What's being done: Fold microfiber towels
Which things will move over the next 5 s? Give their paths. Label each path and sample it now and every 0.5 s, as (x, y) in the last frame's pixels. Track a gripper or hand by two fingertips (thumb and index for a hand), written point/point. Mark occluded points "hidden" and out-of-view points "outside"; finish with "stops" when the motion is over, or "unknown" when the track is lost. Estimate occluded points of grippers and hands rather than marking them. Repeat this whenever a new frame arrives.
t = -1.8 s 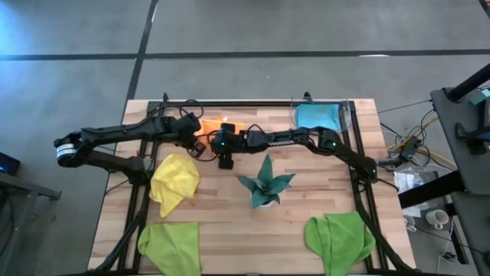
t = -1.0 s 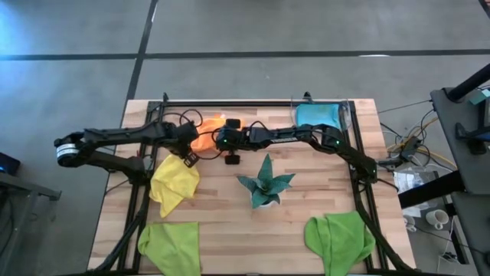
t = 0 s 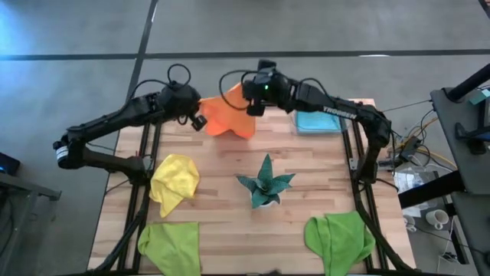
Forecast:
orange microfiber towel: (229, 113) (228, 103) (230, 105) (229, 126) (220, 88) (224, 114) (227, 140) (228, 141) (229, 139) stops
hand on the right: outside outside outside outside (295, 274)/(292, 264) outside outside outside outside outside (281, 274)/(277, 271)
robot's left gripper: (199, 101)/(199, 101) (198, 63)/(198, 63) (206, 112)/(206, 112) (199, 105)/(199, 105) (192, 67)/(192, 67) (205, 138)/(205, 138) (209, 174)/(209, 174) (204, 148)/(204, 148) (205, 143)/(205, 143) (205, 138)/(205, 138) (208, 132)/(208, 132)
robot's right gripper: (247, 83)/(247, 83) (258, 44)/(258, 44) (261, 108)/(261, 108) (258, 94)/(258, 94) (252, 52)/(252, 52) (262, 122)/(262, 122) (263, 154)/(263, 154) (254, 136)/(254, 136) (254, 125)/(254, 125) (253, 124)/(253, 124) (253, 120)/(253, 120)

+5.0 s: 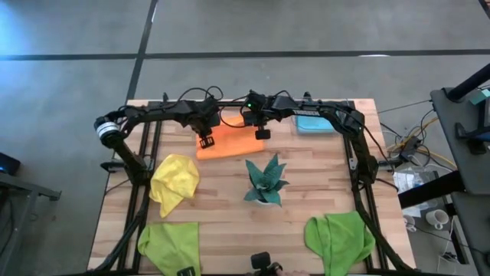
robot's left gripper: (208, 132)/(208, 132) (202, 133)/(202, 133) (205, 164)/(205, 164) (209, 154)/(209, 154) (208, 147)/(208, 147) (210, 144)/(210, 144) (208, 135)/(208, 135) (205, 133)/(205, 133) (205, 128)/(205, 128) (201, 119)/(203, 124) (201, 119)/(204, 125)
robot's right gripper: (253, 120)/(253, 120) (258, 119)/(258, 119) (259, 149)/(259, 149) (261, 141)/(261, 141) (261, 137)/(261, 137) (256, 136)/(256, 136) (257, 128)/(257, 128) (254, 125)/(254, 125) (253, 123)/(253, 123) (253, 118)/(253, 114) (246, 126)/(246, 120)

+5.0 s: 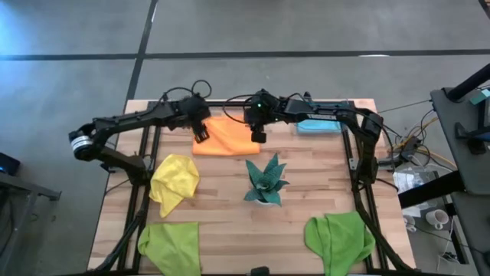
orange microfiber towel: (226, 136) (226, 136) (229, 141) (233, 146) (236, 150) (238, 150) (239, 150) stops
robot's left gripper: (201, 119)/(204, 125) (205, 146)/(208, 151) (217, 153)/(218, 159) (205, 161)/(207, 167) (222, 165)/(223, 172) (210, 155)/(212, 161) (217, 158)/(220, 164) (218, 135)/(223, 137) (222, 143)/(227, 144) (222, 145)/(228, 145) (229, 146)/(233, 145)
robot's right gripper: (246, 126)/(246, 120) (250, 143)/(250, 137) (249, 140)/(249, 134) (256, 154)/(256, 149) (254, 131)/(254, 126) (238, 156)/(239, 151) (248, 149)/(249, 143) (251, 161)/(251, 155) stops

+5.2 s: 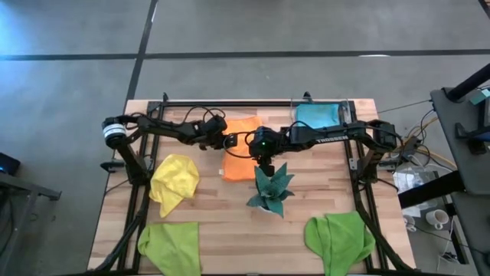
orange microfiber towel: (242, 149) (239, 148) (238, 148) (238, 148) (238, 148) (237, 149) (232, 150) (230, 151) (227, 152) stops
robot's left gripper: (230, 145)/(232, 145) (225, 143)/(227, 143) (225, 144)/(232, 145) (226, 143)/(233, 144) (227, 142)/(227, 142) (221, 144)/(221, 144) (214, 149)/(214, 149) (212, 147)/(212, 147) (209, 153)/(209, 153) (204, 150)/(207, 151) (199, 138)/(206, 140)
robot's right gripper: (253, 159)/(252, 153) (251, 158)/(252, 153) (251, 158)/(252, 153) (252, 159)/(252, 153) (252, 159)/(252, 153) (252, 159)/(253, 153) (252, 154)/(253, 149) (250, 155)/(250, 149) (245, 156)/(246, 151) (243, 168)/(241, 158) (240, 169)/(239, 159)

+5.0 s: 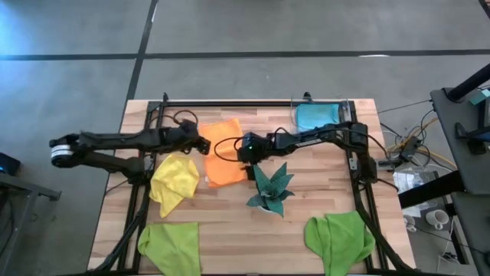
robot's left gripper: (199, 138)/(206, 140) (199, 143)/(206, 146) (208, 144)/(214, 149) (217, 172)/(218, 181) (216, 180)/(215, 188) (211, 182)/(211, 184) (211, 183)/(211, 183) (212, 181)/(212, 181) (214, 189)/(214, 189) (202, 154)/(202, 154) (204, 152)/(204, 152)
robot's right gripper: (240, 169)/(239, 159) (246, 178)/(244, 169) (243, 176)/(240, 166) (250, 181)/(246, 172) (251, 181)/(248, 172) (251, 177)/(248, 168) (251, 179)/(246, 170) (249, 176)/(248, 175) (253, 173)/(253, 173) (234, 143)/(234, 142) (234, 141)/(234, 140)

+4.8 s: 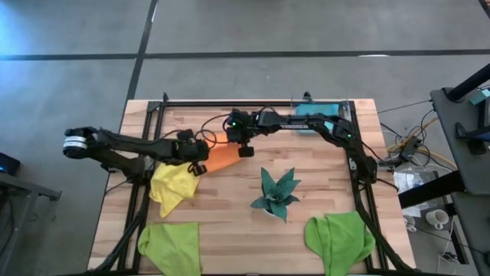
orange microfiber towel: (219, 153) (218, 152) (218, 151) (219, 150) (223, 152) (227, 153) (229, 150) (229, 150) (230, 150) (234, 149) (237, 147)
robot's left gripper: (202, 150)/(202, 150) (203, 151)/(203, 151) (200, 144)/(200, 144) (192, 130)/(196, 137) (204, 146)/(208, 152) (217, 151)/(219, 158) (213, 147)/(215, 154) (212, 148)/(214, 154) (212, 150)/(214, 157) (215, 157)/(216, 164) (214, 155)/(215, 162)
robot's right gripper: (235, 139)/(235, 138) (233, 139)/(232, 136) (230, 131)/(230, 127) (230, 136)/(229, 127) (232, 158)/(231, 150) (241, 152)/(244, 145) (243, 142)/(247, 136) (245, 136)/(246, 135) (239, 145)/(248, 138) (241, 149)/(249, 144) (242, 146)/(242, 146)

